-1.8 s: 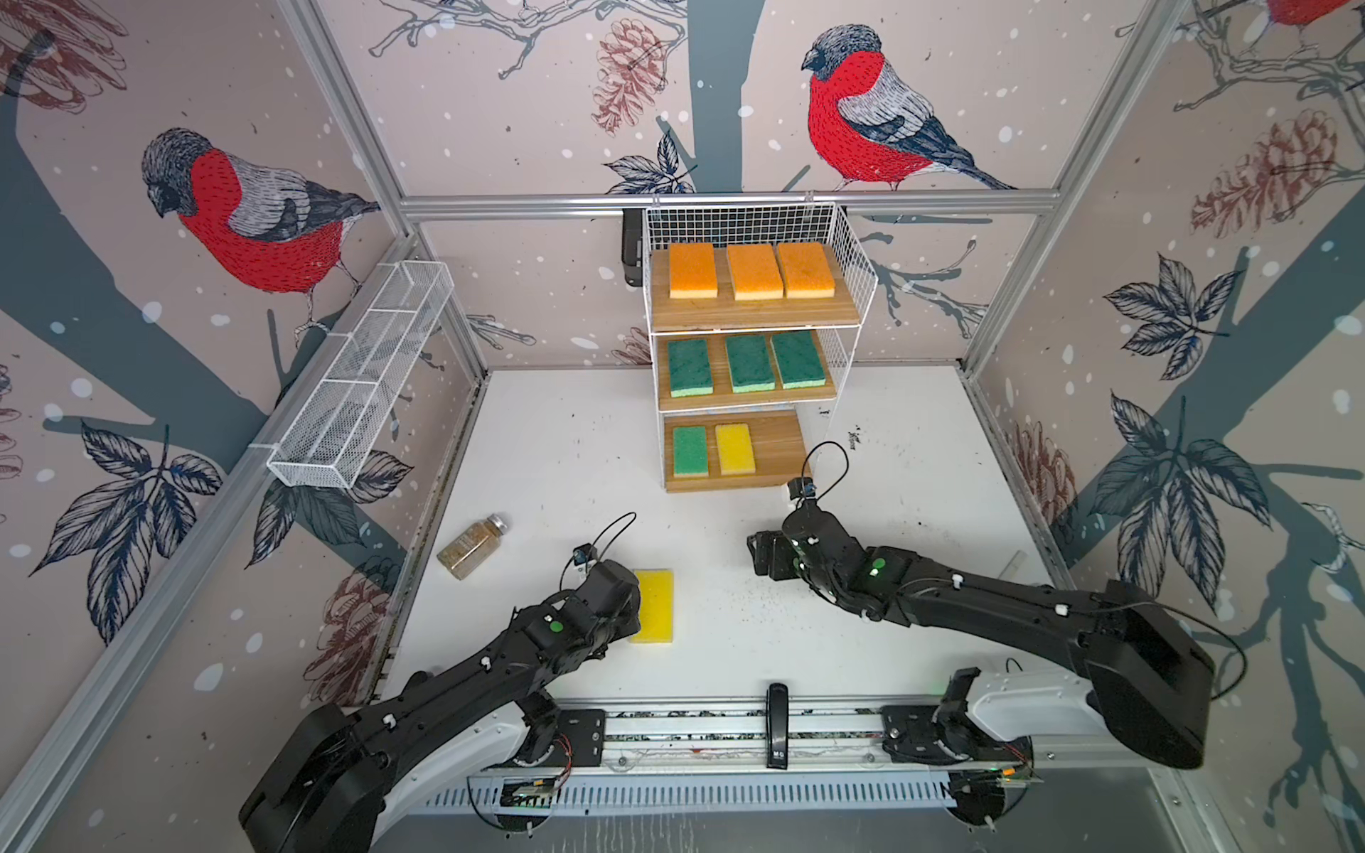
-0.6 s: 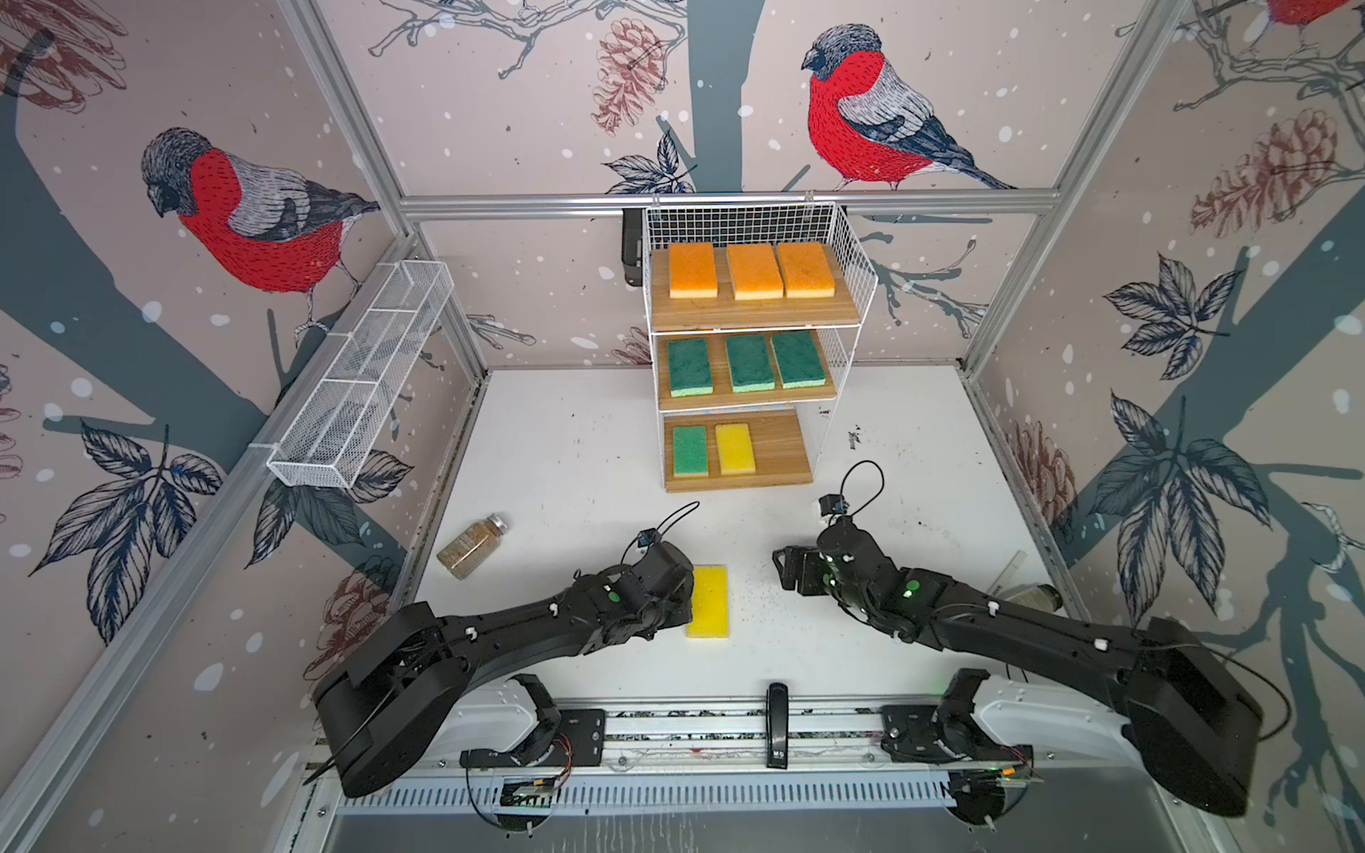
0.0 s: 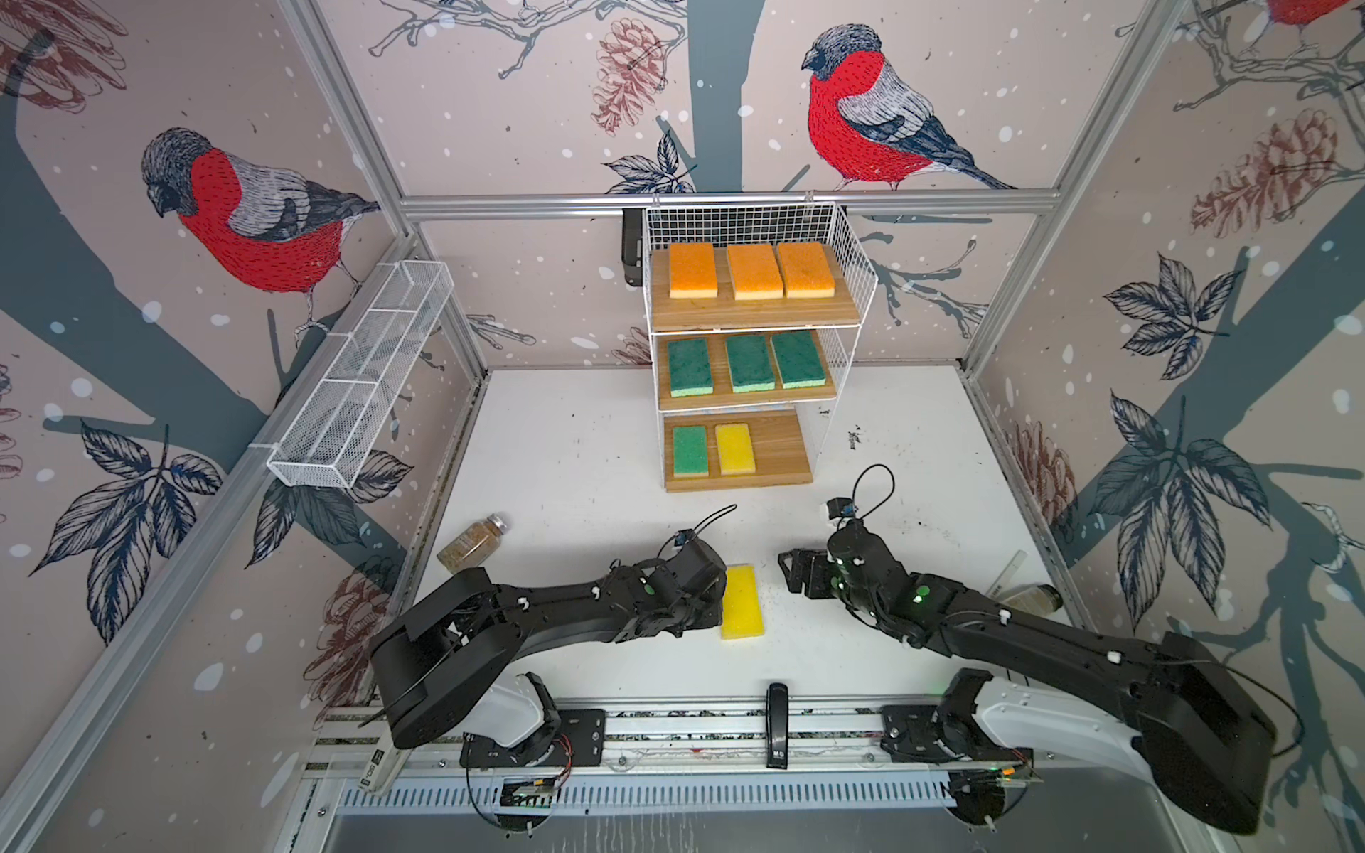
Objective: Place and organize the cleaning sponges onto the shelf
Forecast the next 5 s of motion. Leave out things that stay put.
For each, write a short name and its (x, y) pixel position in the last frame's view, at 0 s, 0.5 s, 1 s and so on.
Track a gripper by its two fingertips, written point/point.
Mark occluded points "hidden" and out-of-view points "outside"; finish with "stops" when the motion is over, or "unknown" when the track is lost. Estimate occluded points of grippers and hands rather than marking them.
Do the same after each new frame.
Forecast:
yellow sponge: (740, 601) (771, 601) (783, 601) (783, 599) (781, 599) (779, 599) (778, 599) (779, 598) (782, 593) (785, 589) (793, 551)
left gripper: (719, 591)/(721, 623) (745, 588)/(748, 620) (757, 584)/(761, 616) (721, 582)/(721, 616) (698, 579)/(704, 604) (675, 575)/(687, 591) (665, 573)/(680, 586) stops
right gripper: (783, 584)/(783, 554) (785, 591)/(783, 562) (787, 603)/(781, 573) (787, 618)/(781, 589) (776, 622)/(784, 597) (764, 626)/(788, 606) (757, 621)/(792, 610) (754, 613)/(796, 609) (759, 606)/(800, 603) (764, 599)/(804, 597) (774, 559)/(812, 557)

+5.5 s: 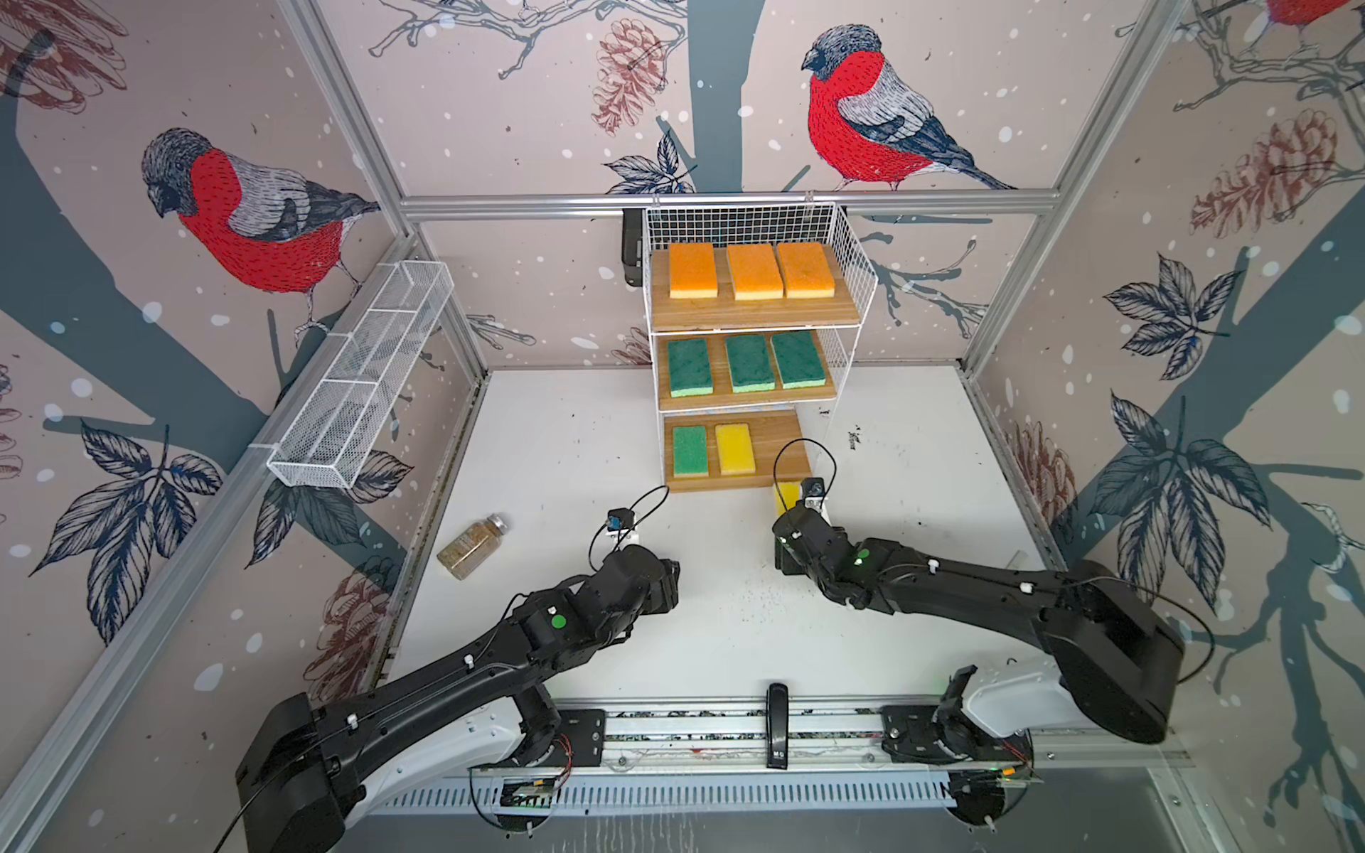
yellow sponge: (793, 510) (789, 484) (786, 464) (781, 448) stops
left gripper: (659, 559)/(678, 569) (654, 546)/(678, 554) (649, 538)/(677, 542) (641, 532)/(669, 535) (632, 528)/(659, 531) stops
right gripper: (774, 522)/(811, 520) (772, 497)/(808, 495) (769, 476)/(803, 474) (764, 461)/(799, 458) (762, 453)/(796, 450) stops

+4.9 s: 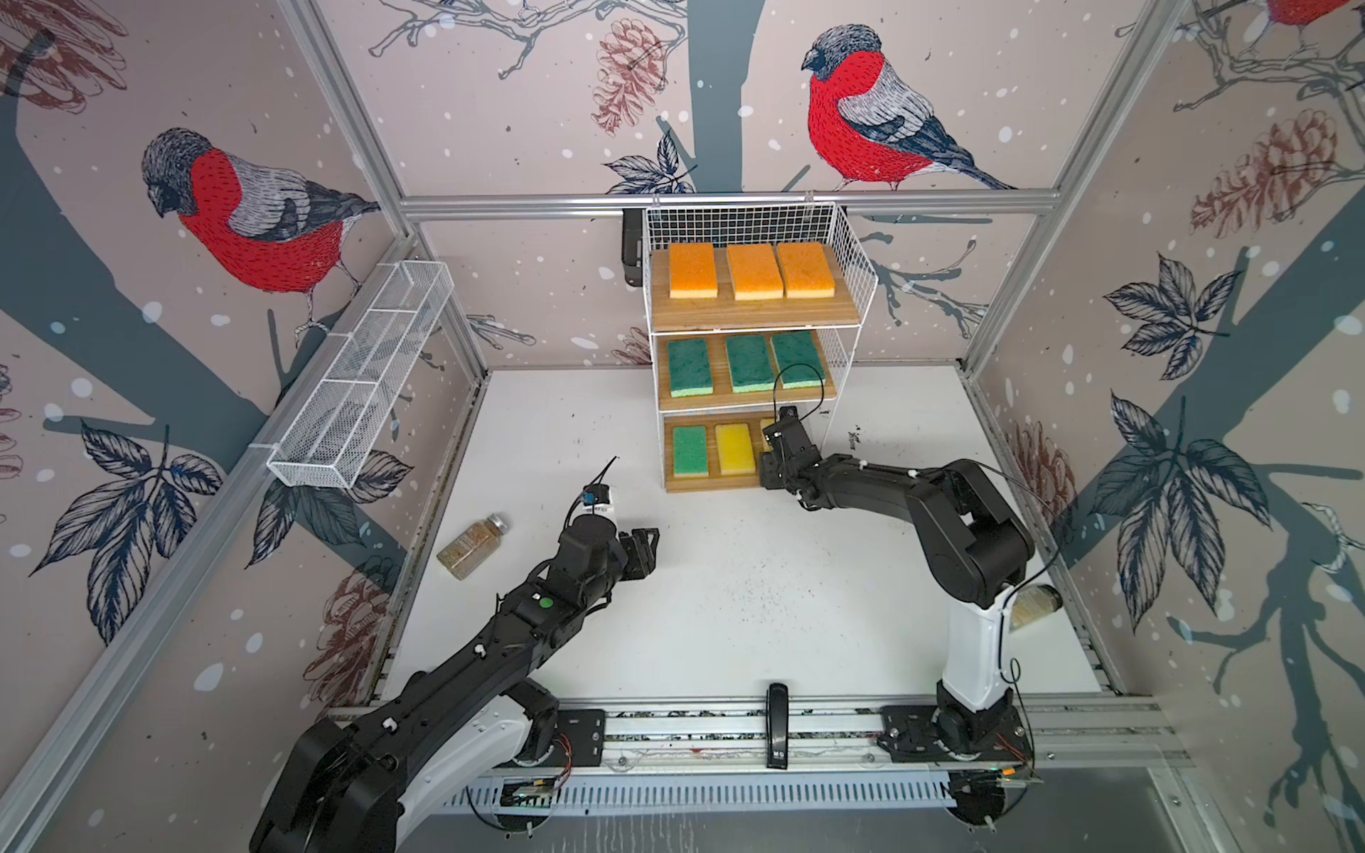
left gripper: (629, 529)/(657, 531) (629, 529)/(657, 531) (629, 529)/(657, 531) (630, 527)/(658, 529) (631, 525)/(659, 528) (631, 526)/(659, 528) (630, 527)/(658, 531) (629, 529)/(657, 533) (628, 527)/(656, 531) (620, 514)/(648, 518) (587, 492)/(617, 494)
right gripper: (761, 450)/(796, 448) (760, 451)/(795, 448) (758, 452)/(794, 448) (759, 454)/(794, 449) (761, 456)/(795, 451) (762, 458)/(796, 454) (764, 461)/(796, 456) (766, 462)/(796, 458) (766, 460)/(796, 456) (773, 468)/(802, 461) (812, 474)/(832, 463)

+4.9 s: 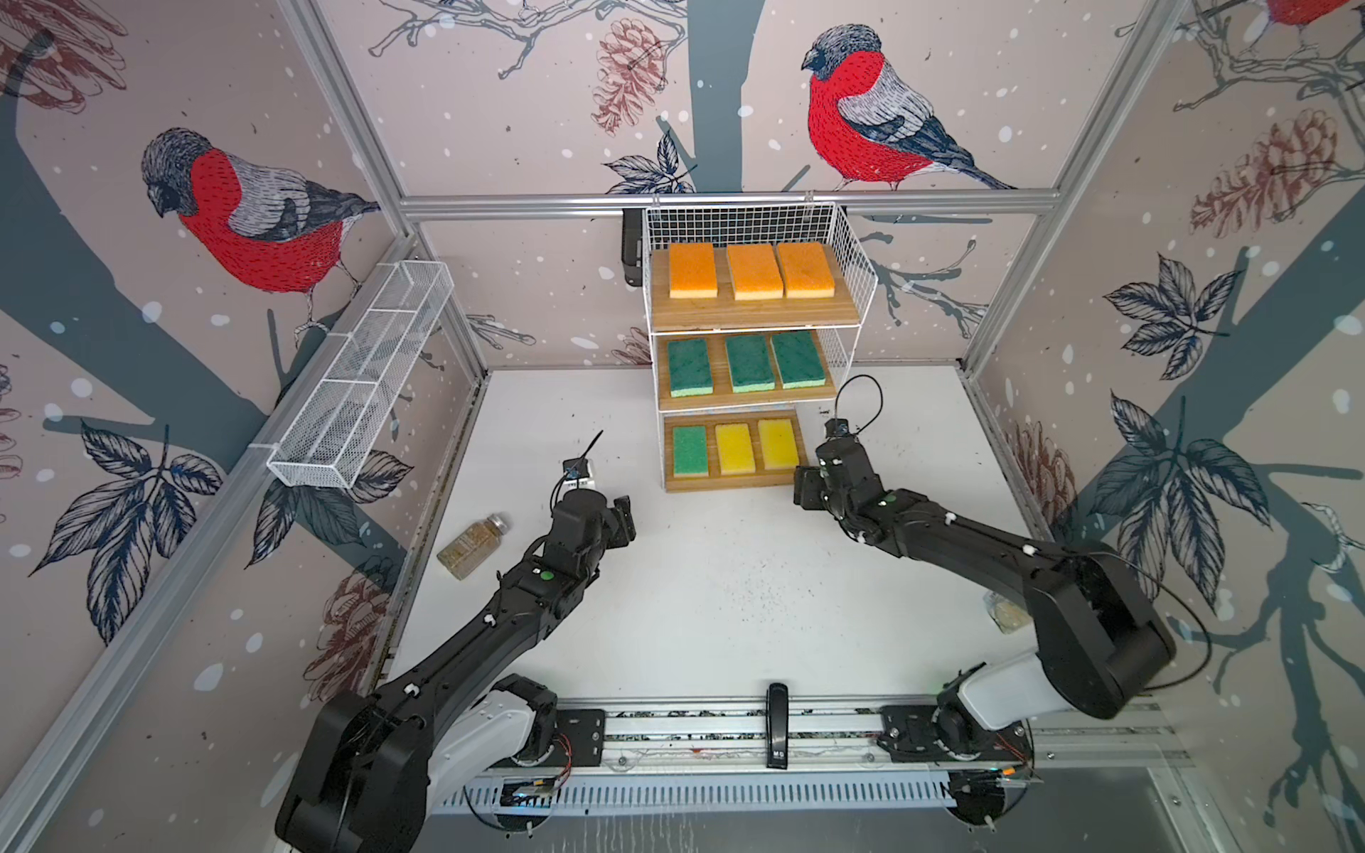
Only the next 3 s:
left gripper: (599, 497)/(629, 499) (537, 472)/(571, 472) (521, 467)/(555, 465) (528, 470)/(567, 468) (536, 475)/(578, 475) stops
right gripper: (796, 473)/(817, 465) (877, 477)/(895, 454) (894, 490)/(904, 462) (892, 500)/(903, 468) stops

